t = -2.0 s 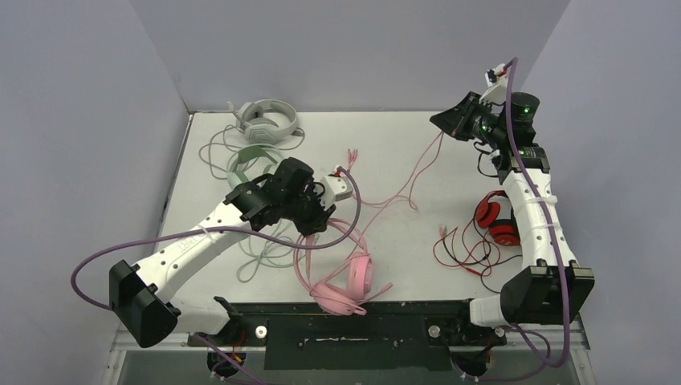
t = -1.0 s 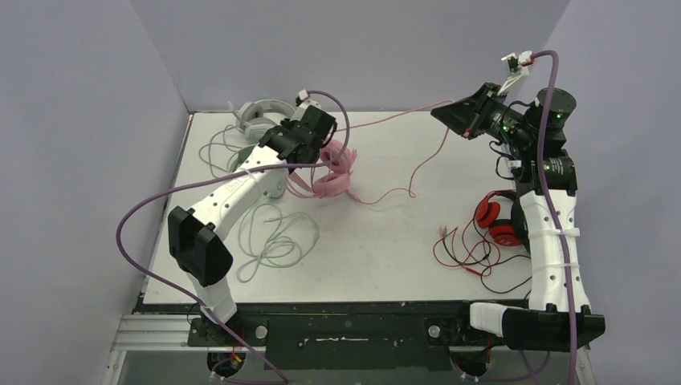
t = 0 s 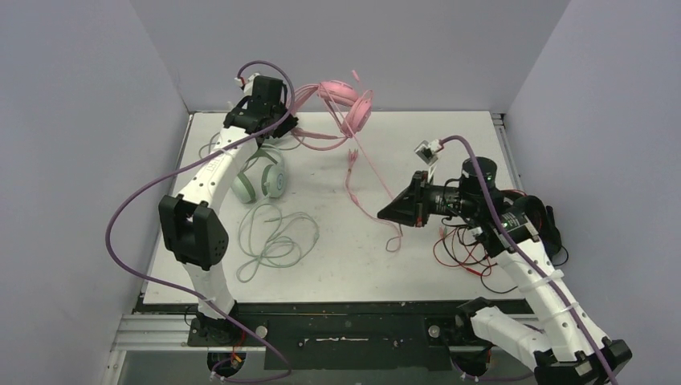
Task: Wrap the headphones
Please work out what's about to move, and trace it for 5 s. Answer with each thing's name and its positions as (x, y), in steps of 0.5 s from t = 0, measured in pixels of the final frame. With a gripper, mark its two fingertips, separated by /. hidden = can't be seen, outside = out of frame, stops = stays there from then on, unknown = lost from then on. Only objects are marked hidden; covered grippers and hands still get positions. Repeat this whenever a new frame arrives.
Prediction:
pink headphones: (332, 115) (332, 112) (336, 124) (344, 165) (348, 218) (360, 198) (364, 186) (365, 183) (361, 197) (341, 238) (319, 244)
robot's left gripper: (290, 126)/(293, 124) (297, 128)/(300, 125) (299, 140)/(301, 137) (310, 168)/(312, 167) (335, 198)/(336, 198) (336, 180)/(338, 180) (334, 179)/(336, 178) (334, 177)/(336, 176) (335, 186)/(337, 186) (315, 198)/(318, 201) (304, 200)/(306, 204)
robot's right gripper: (378, 215)/(379, 213) (334, 248)/(336, 247) (359, 228)/(361, 226) (357, 213)/(360, 211) (362, 210)/(364, 206) (350, 229)/(354, 223) (349, 226)/(363, 209) (343, 216)/(356, 197) (355, 189)/(358, 187) (369, 182)/(370, 181) (361, 198)/(362, 196)

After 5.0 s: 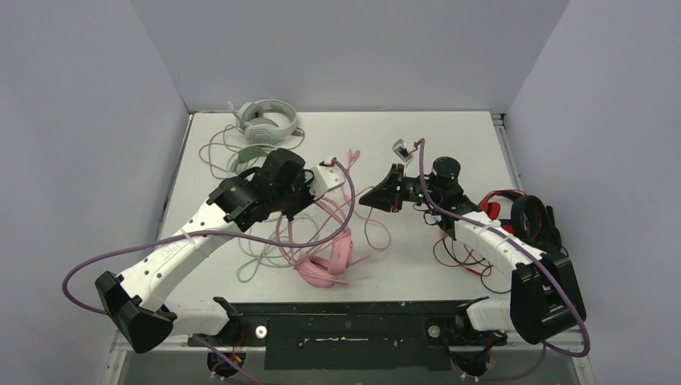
pink headphones: (317, 245) (316, 218) (335, 194) (344, 170) (349, 149) (353, 132) (343, 117) (340, 115) (327, 119) (324, 134) (340, 166)
robot's left gripper: (303, 198)/(305, 202) (293, 169)/(296, 173) (294, 157)/(299, 160) (293, 158)/(298, 159) (293, 135)/(298, 135) (293, 122)/(298, 121) (298, 125)/(301, 123) (298, 124)/(301, 122) (282, 129)/(285, 127) (264, 128)/(268, 126) (295, 154)/(298, 154)
robot's right gripper: (359, 201)/(359, 200) (348, 226)/(348, 225) (339, 212)/(338, 211) (333, 215)/(333, 212) (326, 230)/(327, 226) (333, 235)/(336, 228) (334, 233)/(338, 225) (324, 220)/(328, 212) (339, 217)/(341, 214) (360, 235)/(362, 233) (380, 203)/(381, 202)

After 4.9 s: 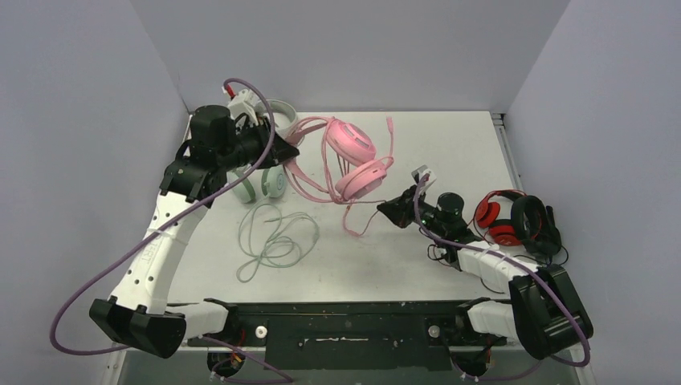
pink headphones: (340, 160) (334, 211) (328, 235) (318, 236) (318, 229) (336, 222) (339, 209) (343, 182) (340, 174) (338, 161) (336, 159)
robot's left gripper: (294, 150)/(297, 150) (307, 187)/(309, 190) (307, 191)/(309, 195) (309, 183)/(309, 187) (311, 174)/(311, 179) (307, 170)/(310, 173) (294, 170)/(298, 172) (293, 167)/(297, 167) (289, 165)/(294, 165) (287, 159)/(291, 158) (286, 161)/(290, 160)
robot's right gripper: (379, 206)/(381, 205) (379, 197)/(381, 196) (369, 214)/(370, 213) (368, 222)/(370, 221) (356, 224)/(358, 222) (352, 206)/(353, 205) (349, 204)/(349, 204) (343, 212)/(345, 210) (344, 216)/(350, 209) (352, 234)/(363, 224) (360, 233)/(370, 239)

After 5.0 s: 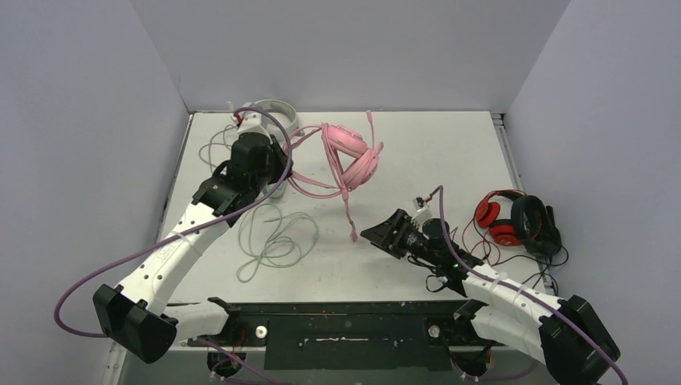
pink headphones: (336, 160) (337, 162) (339, 163) (340, 162) (341, 160) (344, 156) (347, 159) (348, 165) (356, 176) stops
robot's left gripper: (287, 161)/(290, 160) (288, 165)/(292, 164) (292, 170)/(295, 168) (294, 168)/(297, 167) (294, 163)/(298, 162) (298, 157)/(302, 156) (299, 161)/(303, 160) (298, 165)/(302, 164) (309, 170)/(313, 169) (306, 171)/(310, 170) (312, 177)/(315, 177)
robot's right gripper: (361, 234)/(371, 241) (366, 221)/(365, 244) (351, 217)/(350, 242) (344, 206)/(341, 229) (390, 199)/(396, 217) (365, 244)/(379, 228) (339, 251)/(348, 230) (320, 231)/(328, 212) (344, 228)/(345, 225) (367, 232)/(369, 229) (376, 226)/(379, 224)

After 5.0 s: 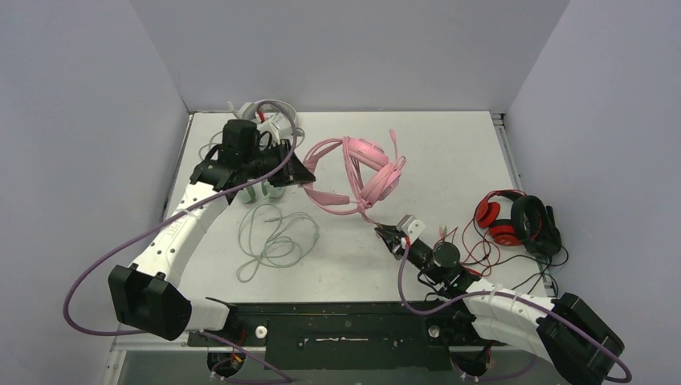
pink headphones: (354, 174) (365, 204) (364, 215) (358, 211) (353, 187) (354, 172) (355, 165) (357, 156) (362, 154) (366, 158) (364, 161)
robot's left gripper: (312, 179)/(315, 178) (326, 213)/(328, 213) (327, 223)/(329, 223) (320, 214)/(323, 213) (313, 185)/(316, 185) (313, 176)/(316, 175) (314, 165)/(316, 164) (315, 159)/(318, 158) (322, 156)/(324, 155) (324, 159)/(327, 158) (322, 165)/(325, 165)
robot's right gripper: (376, 226)/(378, 224) (369, 245)/(371, 242) (374, 245)/(382, 236) (364, 249)/(386, 232) (360, 260)/(384, 241) (380, 241)/(388, 259) (378, 221)/(375, 249) (362, 191)/(354, 220) (361, 188)/(355, 207) (365, 192)/(364, 196) (402, 187)/(400, 190)

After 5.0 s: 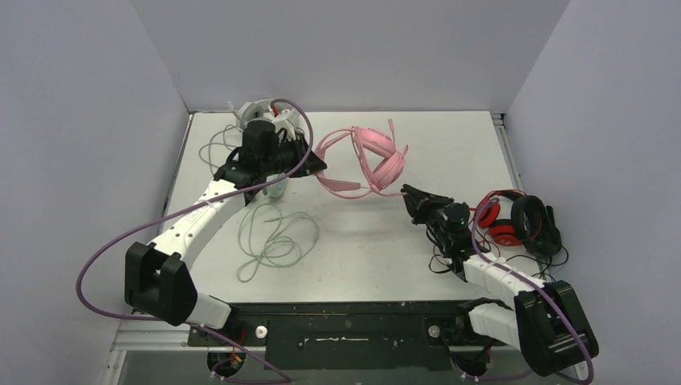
pink headphones: (364, 162) (379, 168) (387, 163) (394, 163) (389, 193) (383, 233) (377, 246) (372, 250) (377, 247) (375, 253) (378, 256)
robot's left gripper: (323, 165)/(326, 165) (336, 163)/(339, 163) (349, 164)/(351, 164) (356, 166)/(358, 166) (360, 177)/(363, 178) (355, 215)/(358, 217) (357, 216)/(359, 219) (354, 212)/(356, 215) (359, 209)/(360, 212) (361, 212)/(362, 215) (365, 206)/(366, 210)
robot's right gripper: (405, 186)/(403, 190) (399, 182)/(398, 185) (392, 184)/(391, 187) (395, 170)/(395, 171) (386, 203)/(388, 203) (388, 247)/(390, 247) (381, 253)/(384, 252) (382, 248)/(385, 248) (384, 248)/(388, 248) (390, 244)/(395, 244) (395, 240)/(404, 240)

